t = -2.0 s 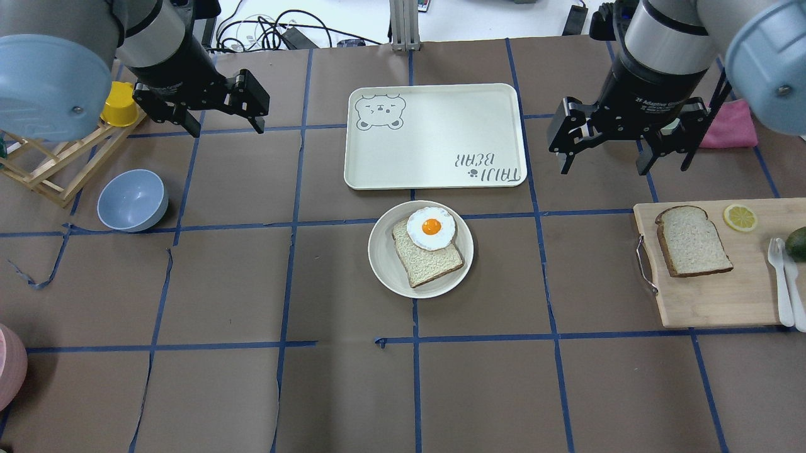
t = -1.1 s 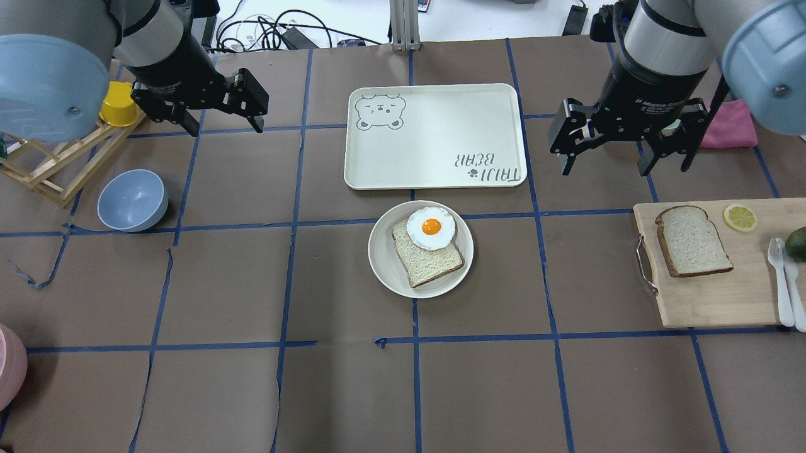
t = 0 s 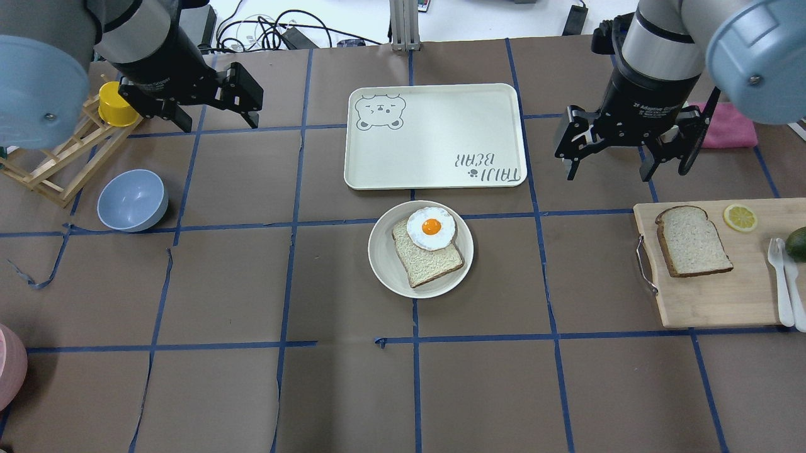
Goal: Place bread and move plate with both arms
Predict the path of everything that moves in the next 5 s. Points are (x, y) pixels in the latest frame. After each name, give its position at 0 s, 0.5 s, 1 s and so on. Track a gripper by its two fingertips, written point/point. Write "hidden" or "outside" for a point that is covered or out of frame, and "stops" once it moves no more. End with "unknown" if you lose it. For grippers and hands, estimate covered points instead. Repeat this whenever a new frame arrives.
robot's right gripper: (572, 175)/(640, 176) (574, 175)/(643, 178) (581, 172)/(650, 176) (604, 166)/(673, 173) (581, 164)/(647, 169) (601, 172)/(669, 171) (633, 171)/(699, 176) (646, 175)/(705, 184) (657, 192)/(708, 201) (651, 203)/(695, 211) (649, 208)/(692, 216)

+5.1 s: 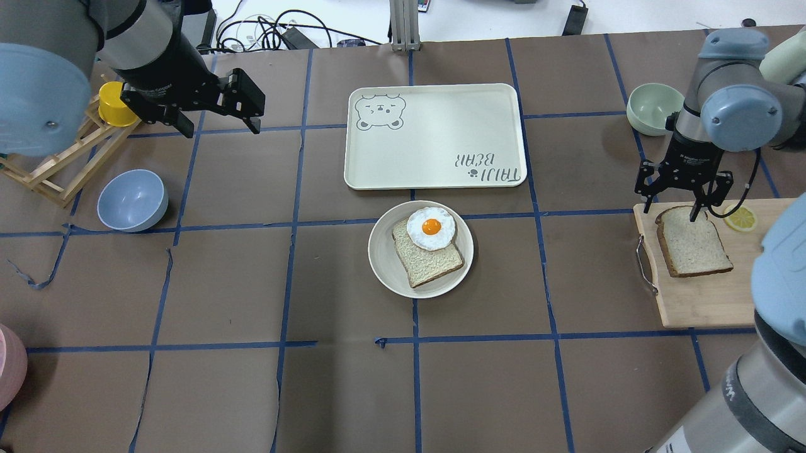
bread slice with dark crust: (693, 242) (693, 242) (694, 242) (697, 241) (699, 235) (687, 227) (649, 215) (589, 215) (501, 230) (452, 235) (438, 236)
robot's right gripper: (649, 209)/(691, 217) (655, 217)/(679, 221) (656, 218)/(677, 222) (665, 219)/(668, 220) (674, 213)/(677, 213) (684, 196)/(686, 197) (654, 178)/(656, 178) (570, 184)/(572, 184) (482, 199)/(484, 200) (432, 207)/(434, 207) (423, 206)/(424, 206)

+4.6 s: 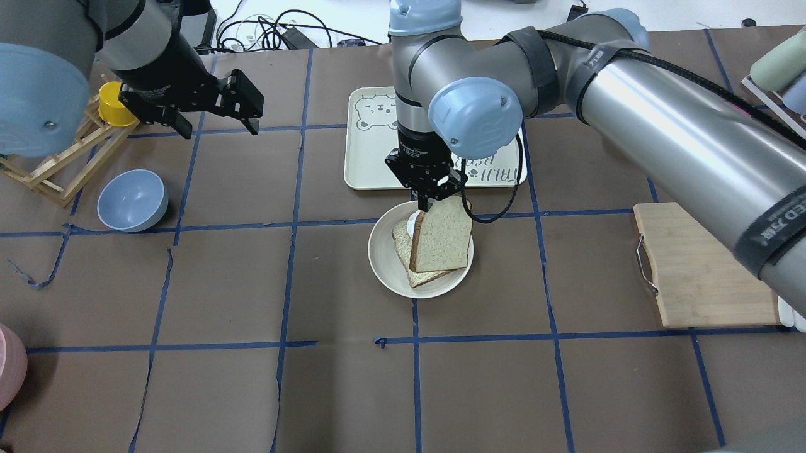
bread slice with dark crust: (441, 235) (437, 236) (432, 237) (428, 238) (426, 241) (424, 243) stops
robot's left gripper: (193, 134)/(254, 129) (193, 134)/(254, 129) (194, 133)/(255, 129) (194, 134)/(255, 129) (193, 133)/(254, 129) (194, 134)/(255, 129) (199, 146)/(259, 141) (238, 192)/(295, 184) (298, 253)/(348, 245) (323, 261)/(367, 249) (340, 266)/(377, 256)
robot's right gripper: (426, 206)/(428, 207) (421, 205)/(423, 206) (421, 211)/(422, 211) (412, 210)/(414, 211) (400, 207)/(414, 212) (412, 176)/(457, 185) (468, 146)/(526, 150) (513, 145)/(576, 144) (539, 147)/(604, 145) stops

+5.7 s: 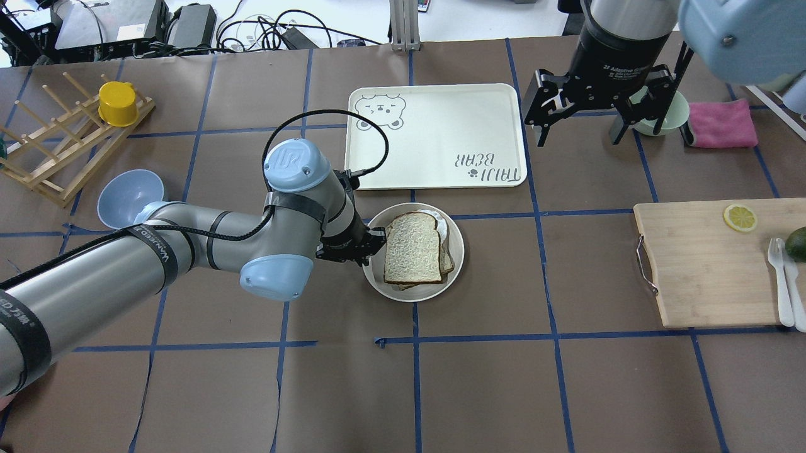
bread slice with dark crust: (413, 248) (415, 239) (422, 231) (425, 214) (420, 166) (422, 125) (423, 113) (424, 119) (425, 127) stops
round white plate: (413, 252) (414, 242) (419, 234) (423, 219) (420, 169) (422, 127) (423, 115) (424, 121) (425, 128) stops
pale bread slice: (418, 253) (419, 244) (425, 236) (428, 220) (425, 171) (427, 130) (427, 117) (428, 123) (429, 131) stops
fried egg: (423, 232) (425, 222) (430, 214) (432, 198) (428, 148) (429, 109) hidden hidden hidden hidden hidden
robot's left gripper: (361, 261)/(366, 260) (363, 250)/(365, 249) (367, 240)/(369, 240) (373, 232)/(375, 231) (367, 187)/(369, 186) (372, 143)/(374, 142) (376, 130)/(377, 129) (378, 136)/(379, 135) (377, 141)/(383, 137) (359, 136)/(389, 117) (329, 124)/(373, 102)

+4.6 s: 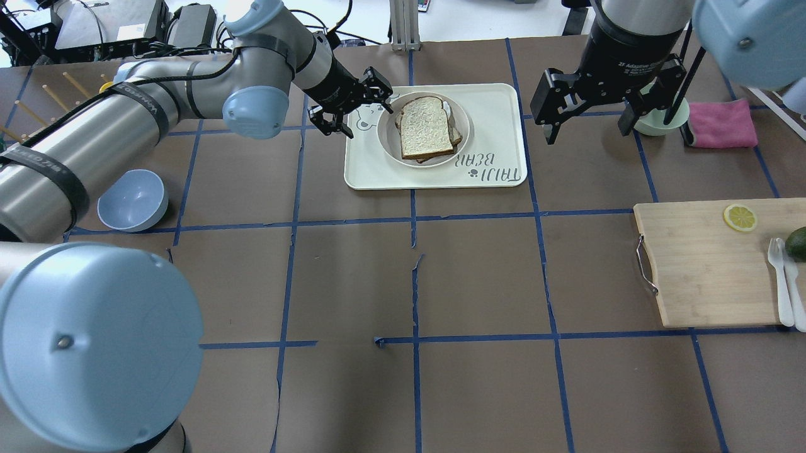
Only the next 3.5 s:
robot's left gripper: (352, 133)/(388, 109) (315, 121)/(363, 101) (268, 124)/(325, 110) (243, 153)/(305, 142) (222, 150)/(286, 146) (214, 145)/(277, 140) stops

